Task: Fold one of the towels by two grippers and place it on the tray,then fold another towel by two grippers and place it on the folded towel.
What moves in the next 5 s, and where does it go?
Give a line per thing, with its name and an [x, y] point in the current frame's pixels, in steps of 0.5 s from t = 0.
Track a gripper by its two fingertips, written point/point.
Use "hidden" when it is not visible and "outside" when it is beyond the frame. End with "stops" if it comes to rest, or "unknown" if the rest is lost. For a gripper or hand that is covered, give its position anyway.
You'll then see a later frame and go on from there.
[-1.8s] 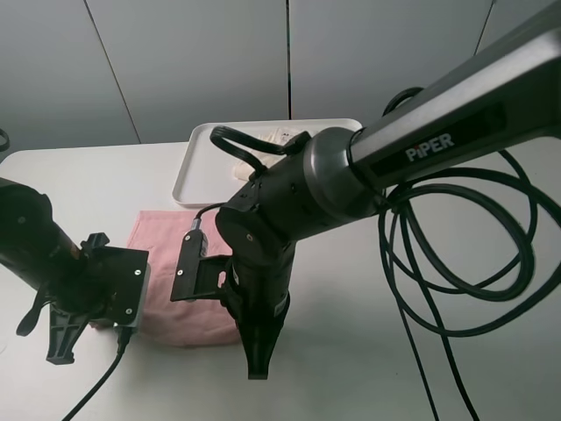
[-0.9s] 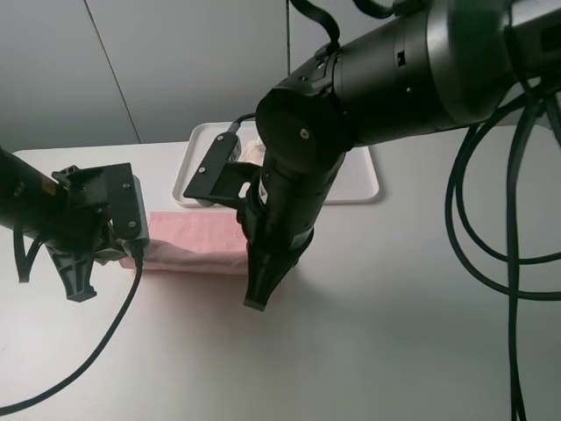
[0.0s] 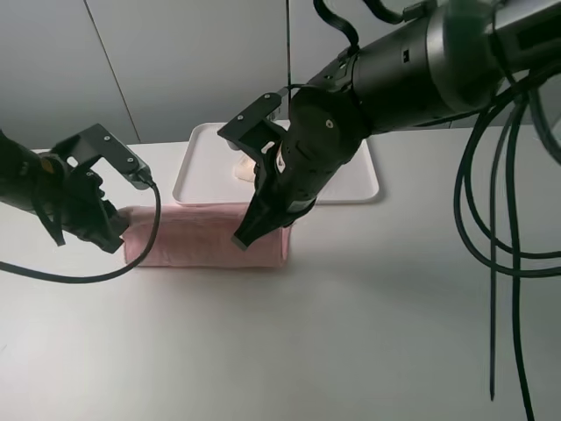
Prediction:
left gripper: [123, 227]/[127, 224] [133, 216]/[139, 211] [121, 234]/[146, 222] [95, 218]/[142, 220] [106, 224]/[149, 224] [107, 237]/[150, 237] [107, 242]/[150, 241] stops
right gripper: [282, 218]/[288, 218] [277, 208]/[284, 207] [264, 231]/[300, 204] [255, 226]/[314, 196] [259, 243]/[317, 218] [252, 237]/[311, 215] [255, 234]/[313, 214] [265, 251]/[321, 233] [264, 251]/[313, 237] [268, 246]/[289, 240] [268, 244]/[282, 238]

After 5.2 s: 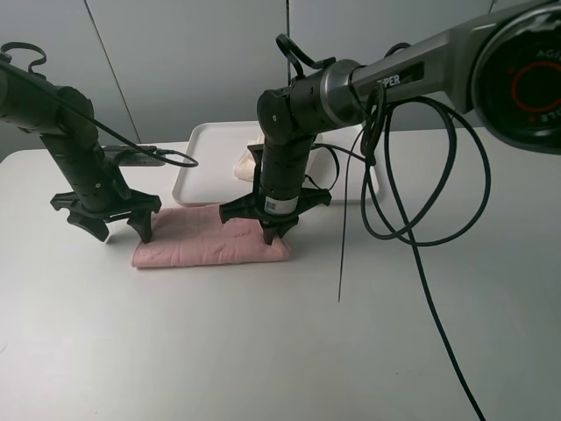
pink towel: [211, 236] [200, 235] [188, 234] [177, 238] [172, 239] [170, 239] [169, 239] [166, 237] [165, 234] stops
left gripper: [103, 241]/[146, 242] [103, 241]/[146, 242] [103, 241]/[146, 242] [103, 241]/[146, 242] [102, 241]/[144, 243] [102, 217]/[144, 221] [105, 190]/[146, 193] [109, 165]/[149, 166] [110, 158]/[148, 155] [112, 162]/[150, 159] [113, 161]/[151, 158]
right gripper: [268, 244]/[280, 238] [244, 227]/[254, 222] [220, 210]/[228, 207] [183, 225]/[192, 221] [167, 228]/[175, 225] [165, 228]/[173, 225] [162, 227]/[170, 224] [147, 218]/[161, 221] [142, 207]/[170, 219] [178, 208]/[215, 221] [176, 219]/[207, 233]

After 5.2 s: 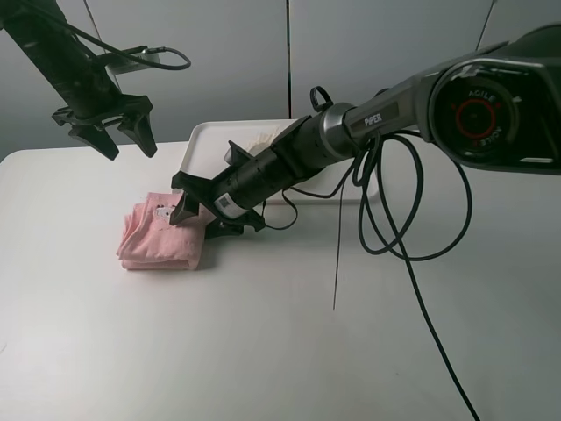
pink towel: [165, 232] [162, 227] [171, 174] [221, 108] [250, 98] [267, 128] [276, 138] stops
left gripper: [113, 160]/[152, 158] [110, 160]/[148, 158] [111, 158]/[147, 150] [112, 157]/[147, 147] [113, 156]/[147, 145] [114, 155]/[148, 144] [117, 154]/[152, 142] [96, 107]/[132, 94] outside outside outside
right gripper: [171, 224]/[198, 239] [175, 218]/[188, 222] [183, 163]/[191, 161] [235, 99]/[243, 99] [264, 91]/[272, 91] [280, 123]/[288, 125] [278, 119]/[320, 141] [377, 70]/[438, 69] outside outside outside

